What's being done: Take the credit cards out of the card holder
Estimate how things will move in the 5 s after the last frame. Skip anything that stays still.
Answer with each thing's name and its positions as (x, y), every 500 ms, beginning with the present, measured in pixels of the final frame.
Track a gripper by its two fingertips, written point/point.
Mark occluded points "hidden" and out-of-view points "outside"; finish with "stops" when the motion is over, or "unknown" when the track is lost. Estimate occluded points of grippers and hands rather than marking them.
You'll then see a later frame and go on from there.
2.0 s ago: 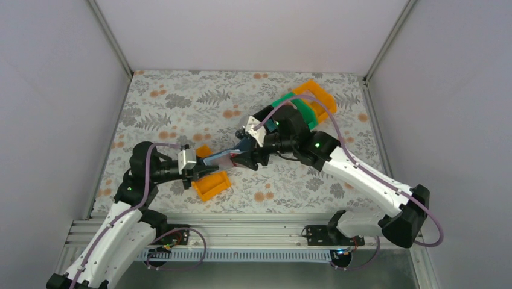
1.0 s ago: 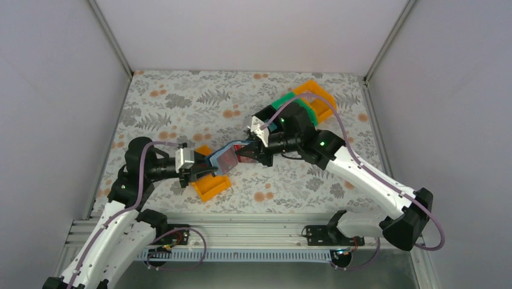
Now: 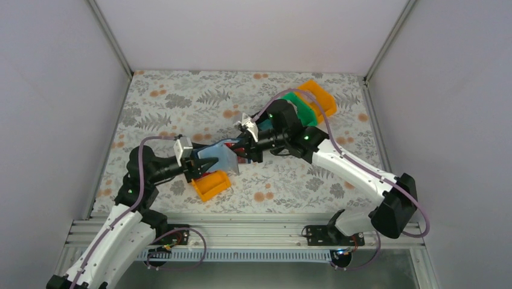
blue card holder: (223, 155) (216, 148) (213, 145) (205, 132) (200, 125) (206, 129) (214, 136) (219, 138) (219, 125) (205, 133) (211, 142)
white patterned card: hidden (226, 149) hidden hidden (207, 125) (214, 129) (225, 135) (229, 139) (229, 128) (215, 136) (219, 144)
robot's left gripper: (213, 147)/(217, 158) (205, 139)/(217, 159) (209, 147)/(209, 148) (196, 136)/(197, 136) (191, 128)/(191, 129) (199, 133)/(200, 133) (208, 140)/(208, 140) (198, 134)/(208, 140) (184, 124)/(193, 127) (204, 138)/(208, 141) (209, 144)/(212, 148)
robot's right gripper: (226, 150)/(226, 149) (220, 143)/(220, 142) (230, 145)/(235, 133) (225, 139)/(242, 120) (193, 140)/(213, 122) (219, 128)/(239, 109) (224, 142)/(232, 125) (228, 139)/(228, 137) (231, 120)/(233, 119) (212, 133)/(213, 132) (217, 145)/(218, 143)

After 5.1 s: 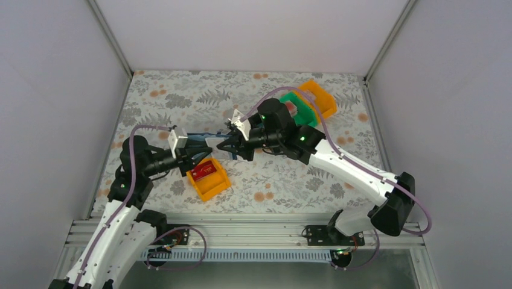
blue card holder: (212, 143) (212, 145) (215, 151) (215, 153) (217, 153) (218, 154) (219, 155) (220, 155) (225, 159) (238, 171) (251, 183)
white patterned card: (219, 145) (219, 147) (221, 153) (222, 155) (222, 156) (223, 156) (223, 156) (223, 156) (220, 155) (212, 151) (205, 147)
robot's left gripper: (210, 144)/(212, 148) (211, 148)/(211, 148) (213, 152)/(213, 152) (213, 154)/(213, 154) (213, 153)/(213, 153) (212, 151)/(212, 151) (211, 151)/(211, 151) (213, 151)/(215, 157) (215, 154)/(215, 154) (200, 144)/(200, 144) (199, 146)/(199, 146)
robot's right gripper: (217, 145)/(218, 143) (218, 147)/(219, 144) (224, 154)/(225, 147) (226, 153)/(227, 151) (228, 155)/(228, 153) (231, 153)/(231, 152) (234, 152)/(234, 150) (234, 153)/(234, 152) (233, 151)/(234, 149) (261, 133)/(262, 132) (264, 181)/(265, 181)

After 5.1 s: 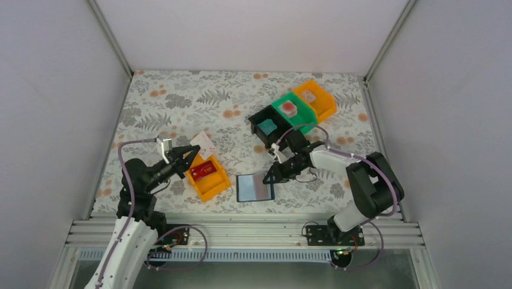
white patterned card: (202, 145) (202, 145) (201, 138) (200, 132) (201, 136) (202, 140) (205, 140) (200, 132) (180, 118) (177, 123) (181, 119)
robot's left gripper: (198, 146)/(198, 146) (197, 145)/(197, 145) (195, 133)/(195, 133) (196, 134)/(196, 134) (195, 133)/(199, 143) (199, 139)/(204, 158) (205, 157)/(205, 157) (192, 127)/(192, 127) (169, 119)/(169, 119) (165, 128)/(165, 128) (167, 121)/(169, 128)
robot's right gripper: (264, 182)/(265, 182) (264, 153)/(278, 151) (238, 131)/(248, 110) (206, 140)/(205, 128) (209, 139)/(209, 139) (211, 151)/(211, 151) (213, 158)/(213, 157) (230, 136)/(244, 106) (207, 132)/(212, 100) (183, 131)/(184, 111) (180, 123)/(180, 123)

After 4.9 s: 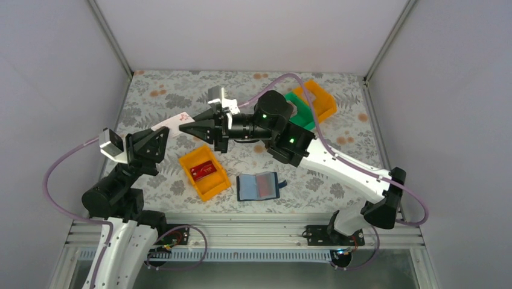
white patterned card: (174, 125) (231, 73) (280, 70) (310, 72) (311, 78) (312, 84) (311, 90) (307, 92) stops
robot's left gripper: (166, 125)/(166, 127) (162, 122)/(173, 120) (146, 125)/(167, 122) (176, 76)/(197, 83) (214, 69)/(230, 79) (222, 71)/(236, 83) (243, 95)/(248, 114) (246, 110)/(249, 129) (247, 110)/(250, 130) (248, 112)/(250, 132) (249, 106)/(254, 125)
robot's right gripper: (180, 124)/(180, 124) (231, 68)/(232, 68) (284, 73)/(284, 73) (313, 73)/(313, 73) (311, 86)/(311, 86) (313, 85)/(313, 85) (315, 87)/(316, 87) (303, 88)/(304, 88) (306, 86)/(306, 86) (315, 90)/(316, 90) (312, 98)/(312, 98)

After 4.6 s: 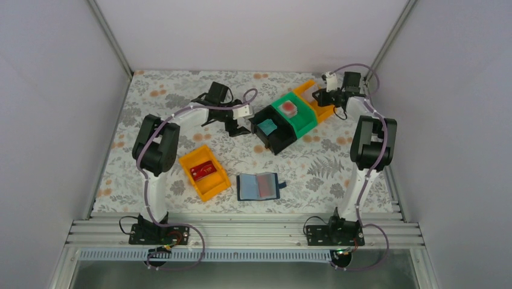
robot's left gripper: (249, 112)/(251, 131) (249, 106)/(254, 125) (244, 102)/(251, 120) (244, 103)/(252, 121) (245, 104)/(253, 121) (245, 104)/(253, 121) (245, 104)/(252, 121) (245, 104)/(252, 121) (245, 104)/(252, 121) (243, 103)/(252, 120) (233, 80)/(246, 96)
robot's right gripper: (314, 94)/(314, 93) (311, 96)/(312, 96) (307, 94)/(307, 94) (306, 89)/(315, 88) (309, 88)/(315, 87) (306, 93)/(306, 93) (317, 87)/(317, 87) (313, 90)/(313, 90) (309, 84)/(318, 88) (312, 77)/(329, 82) (297, 64)/(319, 65)

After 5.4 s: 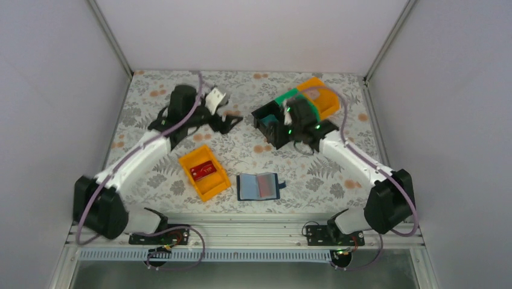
blue card holder: (258, 186) (258, 186) (256, 187) (256, 187) (258, 185) (256, 185) (256, 182) (256, 172) (249, 147) (237, 128) (227, 140)
robot's left gripper: (228, 102)/(242, 117) (218, 148)/(228, 160) (220, 151)/(228, 164) (222, 152)/(230, 165) (220, 150)/(228, 163) (220, 150)/(228, 163) (219, 150)/(228, 163) (219, 150)/(228, 163) (221, 148)/(229, 164) (220, 141)/(229, 158) (216, 137)/(225, 152)
robot's right gripper: (267, 129)/(288, 129) (264, 184)/(286, 182) (262, 180)/(280, 179) (262, 177)/(276, 175) (259, 175)/(283, 171) (258, 188)/(282, 184) (257, 187)/(275, 184) (263, 180)/(269, 179) (259, 136)/(261, 135) (249, 127)/(250, 126) (236, 144)/(237, 143)

